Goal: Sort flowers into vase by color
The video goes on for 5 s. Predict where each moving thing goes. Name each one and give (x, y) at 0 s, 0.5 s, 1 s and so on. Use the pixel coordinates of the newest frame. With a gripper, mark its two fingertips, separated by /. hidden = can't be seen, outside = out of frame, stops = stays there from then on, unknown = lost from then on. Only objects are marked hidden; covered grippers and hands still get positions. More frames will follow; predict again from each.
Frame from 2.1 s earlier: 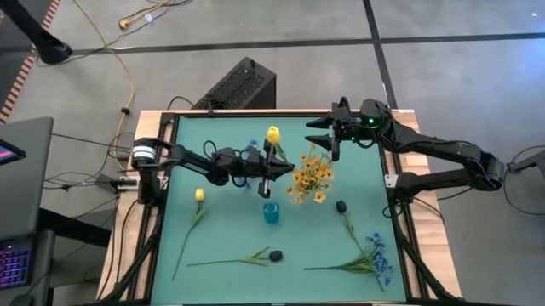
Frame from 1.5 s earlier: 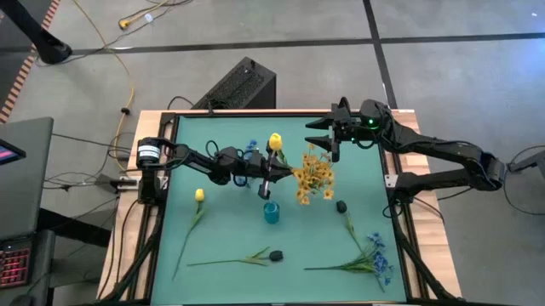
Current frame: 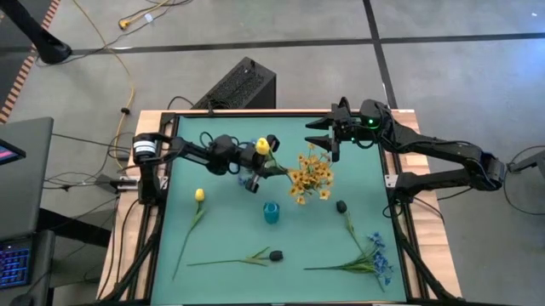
yellow tulip: (275, 162) (274, 144) (275, 151) (279, 159) (284, 165) (281, 164) (274, 160) (257, 149) (242, 152) stops
yellow flower bunch: (310, 178) (310, 178) (309, 178) (309, 178) (310, 178) (338, 205) (367, 233) (367, 233) (367, 233) (366, 236) (365, 239)
clear glass vase: (305, 195) (305, 195) (305, 195) (305, 195) (305, 195) (316, 207) (326, 218) stops
robot's left gripper: (286, 172)/(286, 172) (288, 155)/(288, 155) (291, 164)/(291, 164) (295, 170)/(295, 170) (296, 174)/(296, 174) (298, 177)/(298, 177) (296, 172)/(296, 172) (275, 155)/(275, 155) (266, 157)/(266, 157) stops
robot's right gripper: (304, 139)/(305, 127) (304, 139)/(305, 126) (304, 138)/(305, 126) (304, 138)/(305, 126) (304, 138)/(305, 126) (304, 138)/(305, 126) (305, 147)/(306, 136) (326, 196)/(328, 185) (332, 220)/(339, 211) (336, 229)/(342, 218) (339, 231)/(345, 220)

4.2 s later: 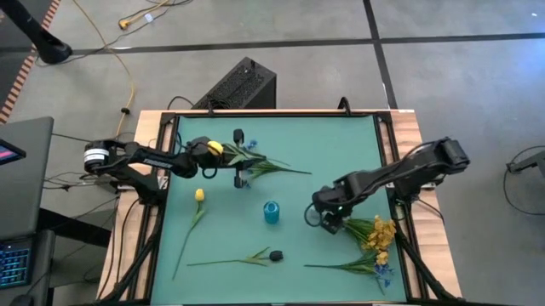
yellow flower bunch: (367, 233) (365, 238) (365, 239) (367, 238) (378, 244) (376, 236) (363, 220) (358, 211) (355, 204) stops
clear glass vase: (326, 218) (325, 220) (325, 220) (325, 214) (337, 218) (329, 216) (315, 211) (311, 205) (308, 199) stops
robot's right gripper: (333, 224)/(340, 214) (338, 231)/(343, 220) (338, 229)/(342, 219) (332, 222)/(337, 212) (346, 228)/(350, 217) (340, 225)/(344, 215) (326, 218)/(328, 208) (325, 199)/(325, 188) (322, 200)/(324, 189) (318, 205)/(320, 189) (335, 201)/(341, 185)

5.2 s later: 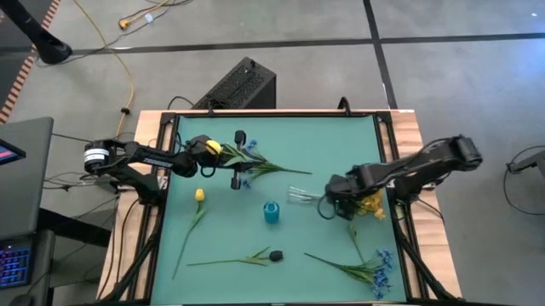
yellow flower bunch: (354, 200) (354, 201) (352, 198) (346, 192) (337, 188) (333, 187) (332, 188) (333, 188) (339, 189) (346, 188) (355, 176)
clear glass vase: (307, 196) (307, 196) (305, 190) (300, 183) (293, 177) (292, 178) (292, 180) (292, 180) (296, 181) (301, 181) (306, 174)
robot's right gripper: (344, 204)/(350, 189) (362, 204)/(366, 189) (360, 197)/(362, 192) (348, 190)/(349, 189) (340, 189)/(341, 185) (326, 187)/(330, 174) (306, 184)/(311, 173) (304, 188)/(306, 175) (308, 192)/(309, 180) (319, 188)/(320, 177) (323, 181)/(322, 171)

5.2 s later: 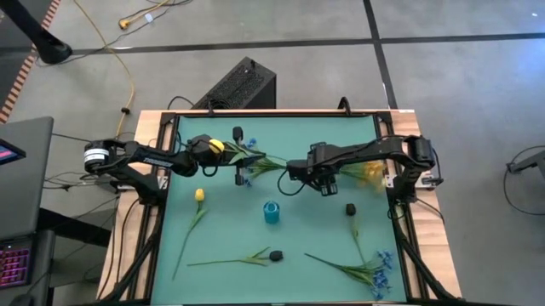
yellow flower bunch: (359, 172) (351, 137) (346, 120) (346, 129) (352, 130) (353, 131) (353, 131) (351, 131) (348, 133) (345, 134) (342, 135)
clear glass vase: (308, 171) (311, 164) (316, 162) (325, 164) stops
robot's left gripper: (266, 155)/(266, 155) (265, 154)/(265, 154) (269, 151)/(269, 151) (269, 148)/(269, 148) stops
robot's right gripper: (327, 174)/(324, 163) (326, 156)/(318, 149) (324, 147)/(313, 145) (337, 146)/(326, 146) (343, 142)/(332, 141) (343, 143)/(332, 142) (342, 144)/(330, 142) (342, 145)/(328, 143) (341, 150)/(324, 148) (336, 156)/(318, 153) (332, 166)/(314, 165)

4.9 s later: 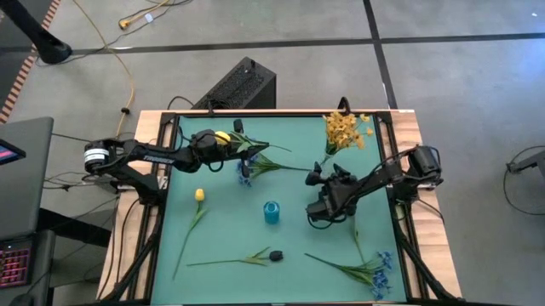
yellow tulip: (247, 143) (252, 144) (263, 143) (284, 138) (301, 137) (302, 136) (305, 134) (305, 134) (310, 132) (324, 130) (320, 130)
robot's left gripper: (269, 145)/(269, 145) (269, 148)/(269, 148) (284, 154)/(284, 154) (311, 147)/(311, 147) (316, 143)/(316, 143) (316, 141)/(316, 141) (316, 141)/(316, 141) (316, 141)/(316, 141) (319, 140)/(319, 140) (323, 142)/(323, 142) (317, 142)/(317, 142)
robot's right gripper: (333, 164)/(315, 162) (323, 188)/(311, 180) (333, 225)/(332, 205) (325, 221)/(330, 201) (319, 221)/(325, 201) (319, 220)/(324, 200) stops

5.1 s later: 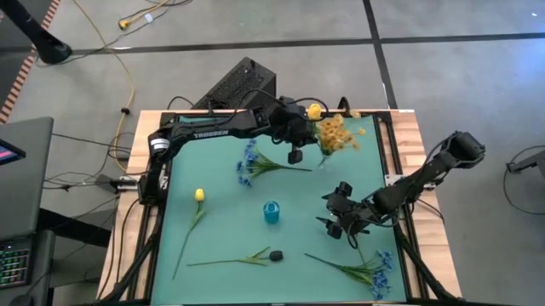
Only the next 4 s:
yellow tulip: (319, 130) (320, 131) (322, 136) (325, 141) stops
robot's left gripper: (316, 141)/(316, 141) (317, 142)/(317, 142) (320, 148)/(320, 148) (321, 150)/(321, 152) (317, 141)/(316, 154) (292, 138)/(289, 152) (247, 135)/(247, 149) (193, 175)/(201, 184) (187, 209)/(196, 217)
robot's right gripper: (316, 218)/(322, 198) (315, 218)/(322, 198) (315, 218)/(321, 198) (315, 218)/(321, 198) (315, 217)/(321, 198) (314, 218)/(320, 198) (311, 214)/(318, 195) (308, 207)/(316, 188) (305, 208)/(312, 189)

